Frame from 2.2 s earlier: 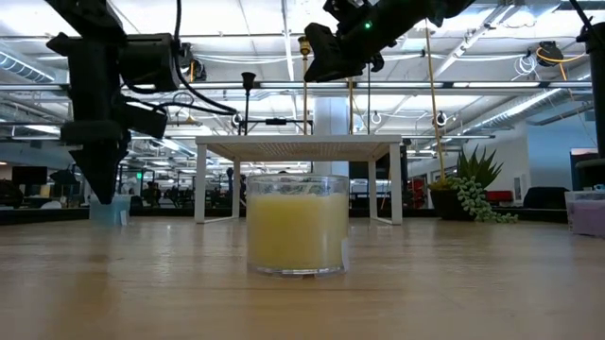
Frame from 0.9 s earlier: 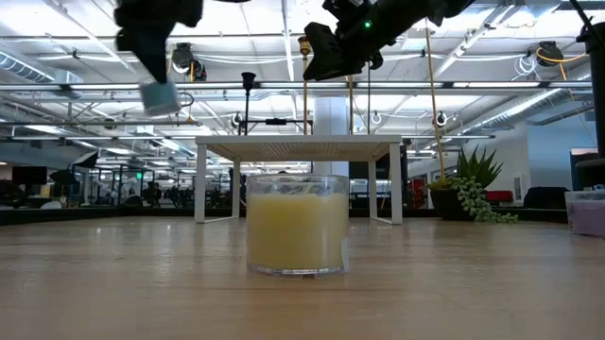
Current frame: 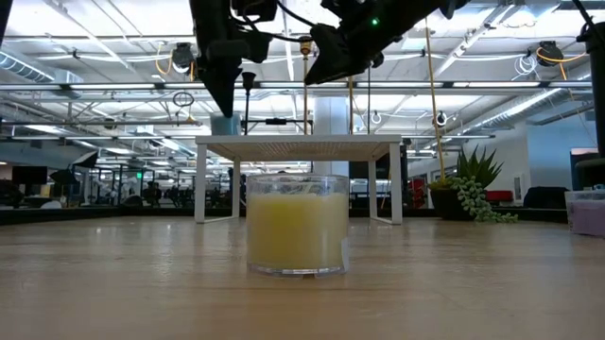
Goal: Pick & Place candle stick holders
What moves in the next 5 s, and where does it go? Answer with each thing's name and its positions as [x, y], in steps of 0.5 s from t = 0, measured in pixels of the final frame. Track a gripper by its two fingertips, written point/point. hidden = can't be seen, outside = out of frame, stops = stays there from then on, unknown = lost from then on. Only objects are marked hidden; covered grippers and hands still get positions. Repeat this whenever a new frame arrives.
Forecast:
blue candle in glass jar: [225, 127] [236, 128] stops
robot's left gripper: [231, 117]/[231, 117] [243, 116]/[243, 116] [243, 116]/[243, 116] [236, 109]/[238, 108] [220, 46]/[220, 39] [234, 44]/[228, 34] [278, 61]/[263, 48] [325, 93]/[311, 73] [327, 154]/[317, 146] [322, 175]/[320, 173] [317, 176]/[315, 173]
robot's right gripper: [314, 81]/[322, 80] [311, 71]/[319, 71] [315, 70]/[321, 70] [317, 62]/[324, 63] [356, 81]/[359, 85] [396, 89]/[396, 96] [388, 100]/[389, 109] [412, 121]/[408, 129] [409, 91]/[403, 105] [412, 74]/[404, 93] [419, 68]/[410, 89]

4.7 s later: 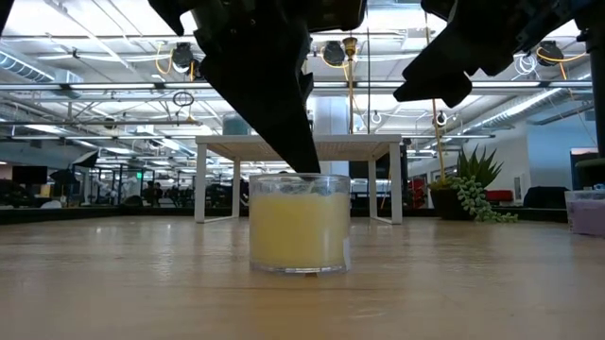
yellow candle in glass jar: [300, 224] [300, 224] [304, 223] [302, 182] [299, 140] [296, 99] [301, 118] [300, 126] stops
robot's left gripper: [319, 176]/[317, 174] [319, 178]/[318, 175] [317, 200]/[315, 200] [315, 192]/[315, 192] [292, 58]/[292, 58] [291, 93]/[291, 93] [297, 116]/[297, 116] [296, 118]/[296, 118] [292, 119]/[297, 118] [290, 90]/[297, 87] outside
robot's right gripper: [414, 72]/[406, 91] [419, 68]/[410, 89] [419, 68]/[410, 89] [420, 70]/[412, 92] [477, 89]/[460, 116] [459, 113]/[448, 133] [458, 110]/[446, 130] [457, 109]/[446, 130] [456, 106]/[445, 128] [457, 107]/[445, 127] [476, 83]/[457, 109]

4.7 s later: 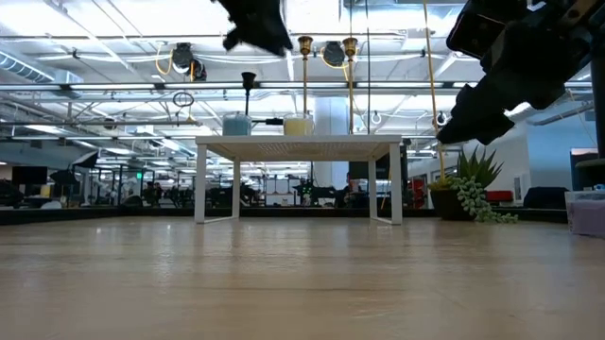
purple candle in glass jar: [591, 213] [591, 213] [591, 213] [591, 213] [591, 213] [586, 215] [514, 124] hidden [362, 64] [363, 95] [362, 122]
robot's left gripper: [287, 57]/[293, 51] outside outside [177, 72]/[163, 60] [231, 82]/[219, 68] [234, 90]/[223, 77] [216, 46]/[202, 26] outside outside outside outside
robot's right gripper: [469, 106]/[453, 128] [495, 50]/[470, 83] [571, 41]/[538, 71] outside outside outside [589, 162]/[588, 162] outside outside [363, 88]/[363, 88] [360, 113]/[360, 113]

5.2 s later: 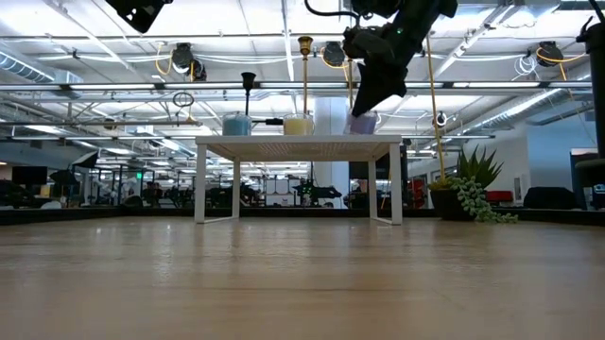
robot's left gripper: outside outside outside outside outside [127, 17]/[116, 7] [108, 36]/[93, 27] [108, 58]/[93, 50] stops
robot's right gripper: [361, 113]/[361, 113] [362, 114]/[363, 116] [349, 102]/[353, 105] [388, 47]/[389, 55] [452, 4]/[442, 17] [506, 3]/[488, 18] [522, 24]/[503, 37] [523, 48]/[504, 60] stops

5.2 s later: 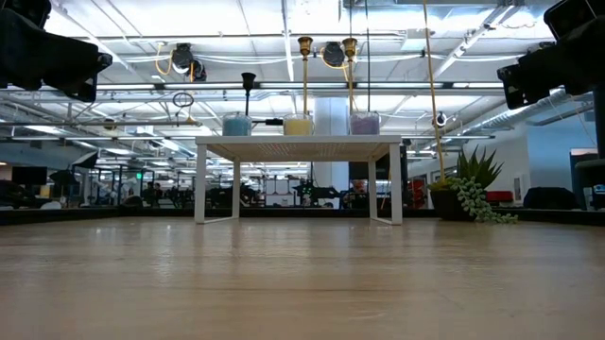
robot's right gripper: [523, 51]/[504, 63] [523, 51]/[504, 63] [523, 51]/[504, 63] [523, 51]/[504, 63] [520, 40]/[501, 51] [552, 24]/[523, 36] [554, 54]/[525, 63] stops

